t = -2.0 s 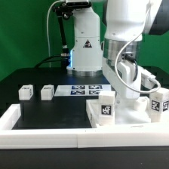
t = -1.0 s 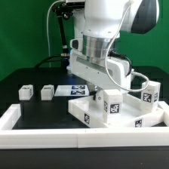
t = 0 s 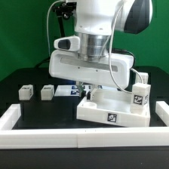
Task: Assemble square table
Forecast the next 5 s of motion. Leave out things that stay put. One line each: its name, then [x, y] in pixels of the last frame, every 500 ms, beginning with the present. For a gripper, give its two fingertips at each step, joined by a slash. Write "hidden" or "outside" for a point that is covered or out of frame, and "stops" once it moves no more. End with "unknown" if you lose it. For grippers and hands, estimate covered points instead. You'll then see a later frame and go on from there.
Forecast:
white square tabletop with attached legs: [116, 106] [119, 104] [111, 101] [100, 99] [101, 103] [100, 103] [98, 104] [100, 106] [111, 109] [120, 111] [128, 112]
gripper: [85, 98]/[87, 99] [84, 98]/[86, 99] [82, 100]/[84, 100] [79, 101]/[81, 101] [89, 105]/[90, 105] [90, 108]/[91, 107] [100, 109]/[100, 109] [101, 112]/[101, 111] [119, 120]/[118, 119] [119, 120]/[118, 119] [132, 122]/[132, 120]

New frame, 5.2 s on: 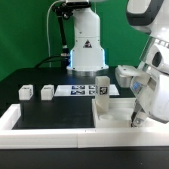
gripper: [136, 123]/[136, 122] [134, 124]/[133, 123] [130, 125]/[126, 112] [127, 121]/[124, 107] [111, 91]/[119, 85] [93, 81]/[109, 77] [91, 81]/[108, 77] [73, 73]/[97, 74] [61, 72]/[85, 73] [38, 70]/[64, 74] [34, 76]/[59, 79]

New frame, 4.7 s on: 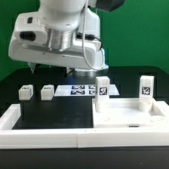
gripper: [37, 73]/[62, 76] [34, 76]/[59, 79] [34, 76]/[58, 75] [35, 77]/[59, 76] [34, 80]/[57, 78] [33, 80]/[55, 79] [33, 84]/[55, 83] [35, 85]/[57, 85] [37, 88]/[59, 88] [36, 91]/[58, 91] [41, 91]/[53, 91]

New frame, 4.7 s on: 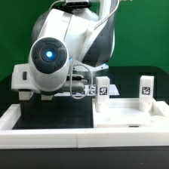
white table leg: [48, 92] [48, 91] [48, 90] [48, 68] [49, 69] [47, 60] [49, 63] [52, 65] [66, 67] [98, 66] [109, 69]
gripper: [37, 91]/[58, 91] [43, 91]/[52, 91] [42, 89]/[51, 88] [42, 66]/[52, 66] [42, 69]/[52, 68] [40, 56]/[52, 55] [45, 57]/[58, 56] [49, 56]/[62, 57] [60, 58]/[73, 59] [91, 55]/[106, 55] [91, 56]/[106, 56]

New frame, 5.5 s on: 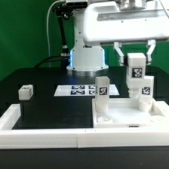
white table leg: [136, 76] [140, 82] [152, 88] [158, 97] [159, 102] [158, 103] [157, 104] [155, 104] stops
gripper: [127, 65]/[142, 64] [133, 71]/[147, 71] [145, 79]/[160, 78] [150, 86]/[164, 86] [152, 91]/[166, 90] [150, 93]/[164, 93] [150, 94]/[165, 94] [142, 94]/outside [138, 84]/outside [134, 83]/[166, 82] [135, 87]/[167, 86]

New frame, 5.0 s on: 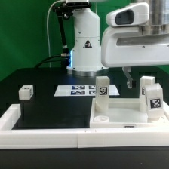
white square tabletop with attached legs: [128, 113] [128, 113] [128, 113] [129, 113] [131, 114] stops
white table leg: [154, 104] [154, 104] [156, 104] [157, 104] [160, 105] [161, 105] stops
gripper: [135, 87]/[167, 86] [139, 93]/outside [144, 93]/[167, 92] [148, 92]/[163, 92] [152, 92]/[167, 93] [158, 91]/outside [160, 91]/[167, 94] [153, 90]/outside [150, 92]/outside [148, 93]/outside [154, 93]/outside

